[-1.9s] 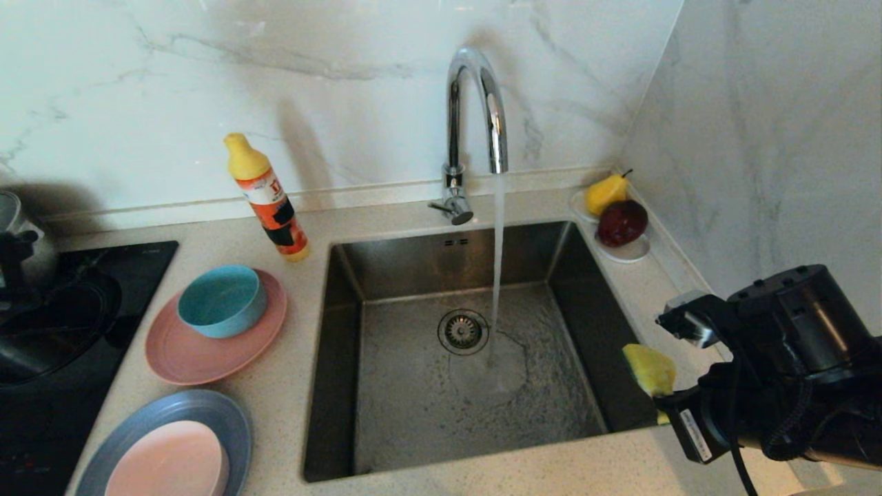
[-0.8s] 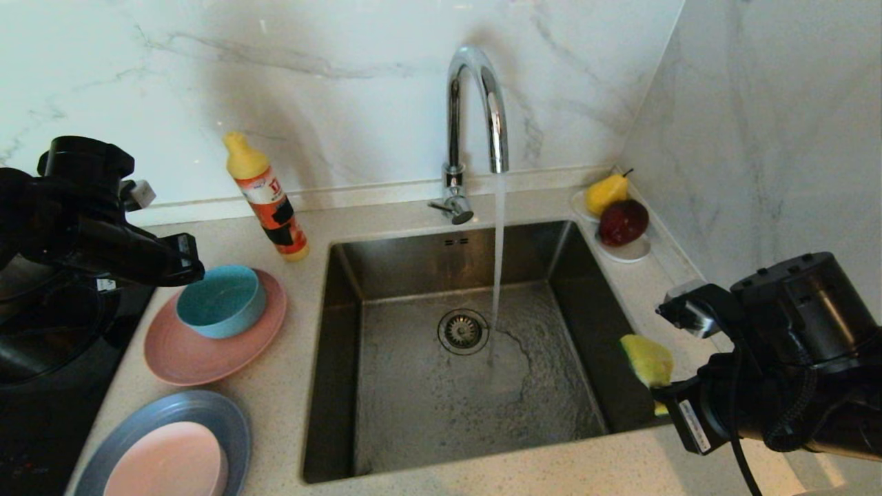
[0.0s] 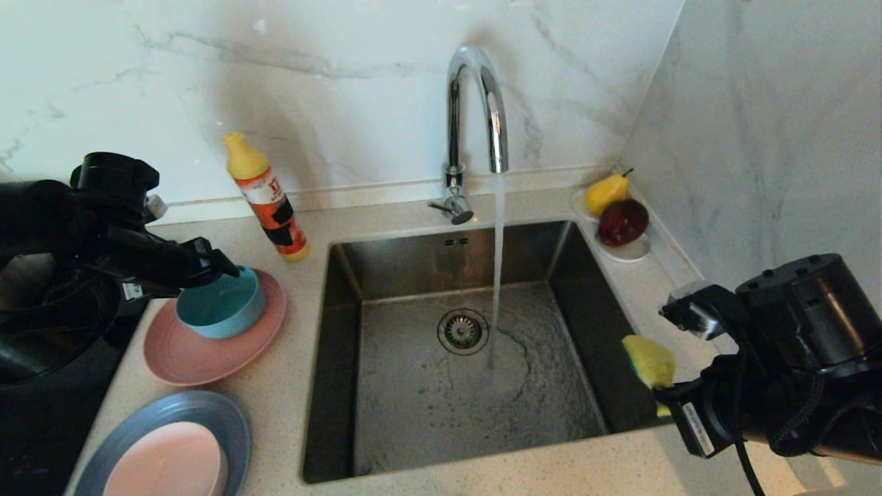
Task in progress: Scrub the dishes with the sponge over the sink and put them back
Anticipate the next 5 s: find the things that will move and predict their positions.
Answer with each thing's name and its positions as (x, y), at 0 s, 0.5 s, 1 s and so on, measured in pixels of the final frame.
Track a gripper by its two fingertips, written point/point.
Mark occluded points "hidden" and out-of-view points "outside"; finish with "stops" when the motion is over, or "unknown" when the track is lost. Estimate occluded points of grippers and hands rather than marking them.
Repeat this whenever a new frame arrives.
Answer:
teal bowl: (222, 300) (224, 295) (227, 292) (231, 286) (239, 278) (232, 271) (208, 267) (185, 263) (200, 221) (247, 191) (368, 237)
large pink plate: (216, 327) (216, 327) (216, 327) (221, 323) (236, 312) (240, 305) (231, 304) (222, 303) stops
robot's left gripper: (174, 294)/(230, 272) (178, 296)/(238, 269) (190, 298)/(250, 271) (193, 299)/(249, 274) (216, 290)/(224, 286) (201, 287)/(203, 286) (169, 295)/(171, 294) (151, 287)/(153, 286) (123, 226)/(125, 224) (226, 199)/(229, 198) (342, 238)/(345, 238)

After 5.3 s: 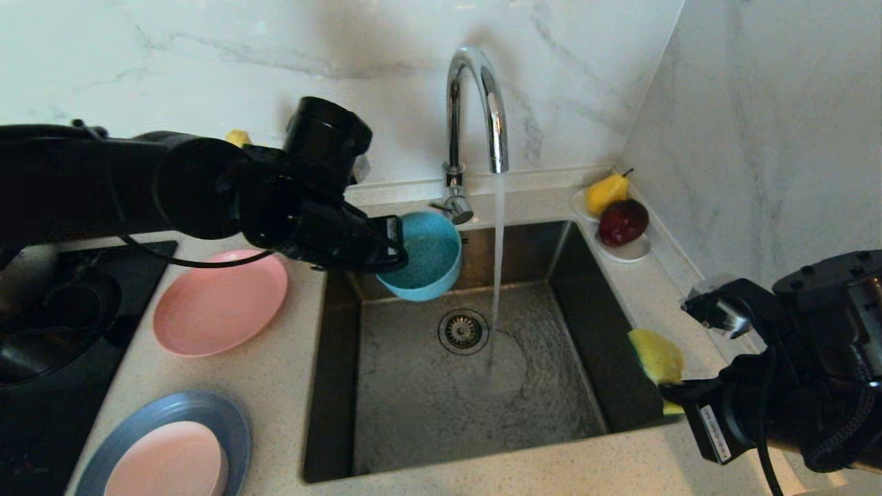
teal bowl: (418, 256) (465, 267) (478, 282) (488, 291) (483, 288) (458, 255) (417, 180) (376, 106) (348, 64) (321, 29) (334, 125)
yellow and green sponge: (660, 369) (663, 368) (665, 367) (666, 366) (663, 366) (660, 370) (656, 377) (653, 383) (651, 388) stops
robot's left gripper: (384, 255)/(386, 255) (433, 266)/(435, 266) (448, 282)/(450, 282) (458, 289)/(459, 289) (453, 290)/(455, 290) (423, 260)/(425, 260) (370, 194)/(373, 193) (335, 100)/(337, 100) (304, 52)/(307, 51) (265, 4)/(268, 3) (270, 36)/(273, 36)
robot's right gripper: (672, 389)/(673, 388) (673, 388)/(674, 387) (677, 385)/(679, 385) (678, 386)/(679, 385) (673, 386)/(675, 386) (670, 386)/(672, 386) (667, 394)/(669, 393) (662, 400)/(664, 399) (662, 408)/(663, 408) stops

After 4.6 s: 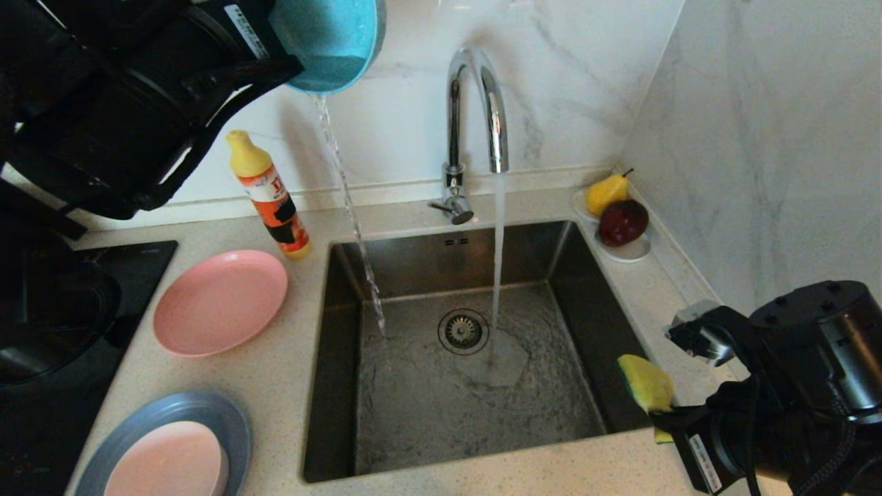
teal bowl: (316, 22) (339, 151) (356, 282) (382, 352) (428, 321) (453, 333) (454, 334) (452, 312) (449, 320) (450, 328) (455, 333)
yellow and green sponge: (649, 395) (655, 394) (650, 415) (609, 445) (534, 431) (486, 420) (485, 377) (473, 359) (468, 346) (469, 336) (470, 327)
robot's left gripper: outside (291, 78)/(294, 78) (330, 289)/(333, 291) (365, 307)/(367, 309) (402, 289)/(404, 290) (419, 289)/(421, 290) (421, 296)/(424, 297) (414, 270)/(417, 271) (415, 283)/(417, 284) (413, 285)/(416, 287) (420, 292)/(423, 293)
robot's right gripper: (661, 416)/(663, 416) (667, 408)/(668, 407) (660, 423)/(661, 422) (626, 473)/(627, 471) (522, 446)/(524, 445) (488, 440)/(490, 439) (485, 380)/(487, 379) (470, 369)/(471, 368) (465, 358)/(467, 358) (467, 341)/(468, 341) (462, 318)/(463, 318)

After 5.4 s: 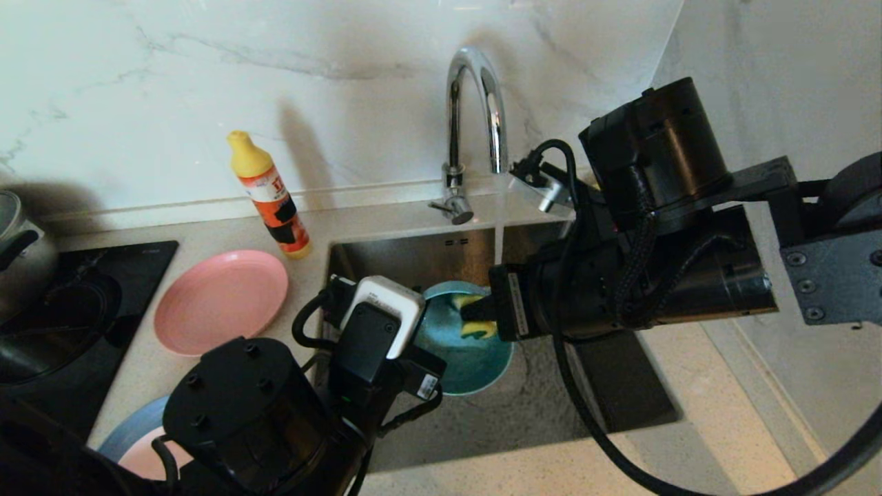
teal bowl: (459, 338) (453, 333) (450, 326) (450, 318) (448, 318) (447, 318) (448, 320) (446, 321) (445, 321) (443, 324) (442, 328)
yellow and green sponge: (473, 316) (485, 327) (473, 353) (454, 374) (467, 350) (479, 326) (485, 304) (460, 313) (448, 323) (461, 314) (467, 304)
robot's left gripper: (420, 293)/(423, 295) (415, 287)/(418, 288) (411, 280)/(414, 281) (410, 276)/(413, 277) (409, 277)/(411, 278) (407, 274)/(410, 276) (406, 277)/(409, 279) (407, 278)/(409, 279) (406, 277)/(409, 279) (405, 279)/(407, 280) (403, 286)/(405, 288)
robot's right gripper: (474, 307)/(475, 307) (500, 329)/(501, 329) (477, 368)/(478, 368) (446, 390)/(447, 389) (450, 374)/(452, 374) (484, 334)/(485, 334) (489, 304)/(490, 304) (465, 311)/(466, 310) (443, 337)/(444, 337) (466, 315)/(467, 314) (464, 296)/(466, 296)

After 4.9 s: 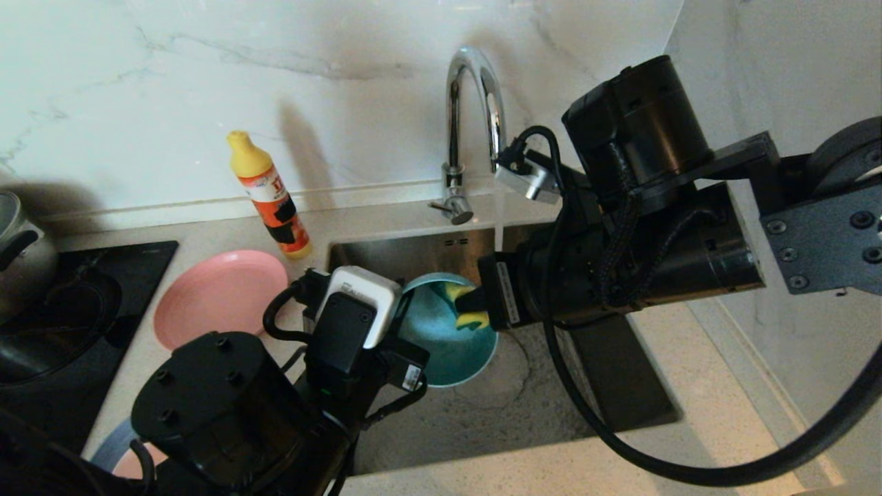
teal bowl: (442, 329) (439, 324) (440, 316) (436, 305) (433, 299) (437, 287) (448, 282) (463, 281) (474, 279) (473, 279) (472, 293)
yellow and green sponge: (467, 304) (467, 304) (473, 319) (453, 359) (441, 376) (511, 338) (583, 318) (643, 315) (683, 315) (671, 322) (668, 324)
robot's left gripper: (403, 286)/(406, 287) (400, 282)/(403, 283) (400, 272)/(403, 273) (396, 264)/(398, 266) (393, 259)/(396, 260) (390, 248)/(393, 249) (412, 266)/(414, 266) (445, 270)/(447, 270) (433, 274)/(435, 274) (439, 276)/(440, 276) (443, 285)/(445, 284)
robot's right gripper: (466, 300)/(468, 300) (477, 300)/(478, 300) (486, 322)/(488, 322) (455, 372)/(456, 371) (430, 410)/(431, 410) (488, 356)/(490, 356) (635, 301)/(636, 301) (693, 320)/(694, 320) (681, 326)/(681, 325) (667, 332)/(668, 332) (667, 331)/(668, 331)

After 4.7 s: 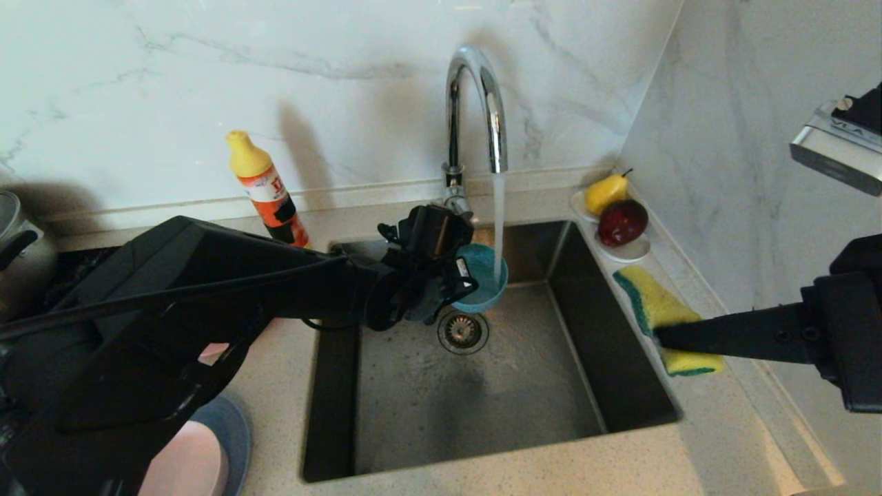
teal bowl: (473, 278) (472, 300) (458, 286) (424, 218) (391, 150) (356, 92) (323, 41) (309, 18) (305, 24) (295, 114) (178, 167)
yellow and green sponge: (667, 324) (668, 325) (667, 327) (663, 332) (660, 336) (655, 337) (650, 336) (647, 339) (648, 339) (658, 338) (652, 344)
robot's left gripper: (440, 277)/(441, 277) (443, 290)/(445, 290) (423, 297)/(425, 297) (370, 214)/(372, 214) (342, 134)/(345, 134) (309, 64)/(313, 64) (265, 2)/(269, 1) outside outside (278, 122)/(281, 122) (123, 166)/(126, 165)
robot's right gripper: (666, 333)/(667, 333) (668, 332)/(669, 331) (670, 337)/(671, 337) (665, 337)/(666, 337) (659, 349)/(660, 349) (657, 343)/(658, 343) (652, 346)/(653, 346) (648, 347)/(649, 346) (650, 350)/(651, 350) (661, 348)/(662, 348) (657, 358)/(658, 358)

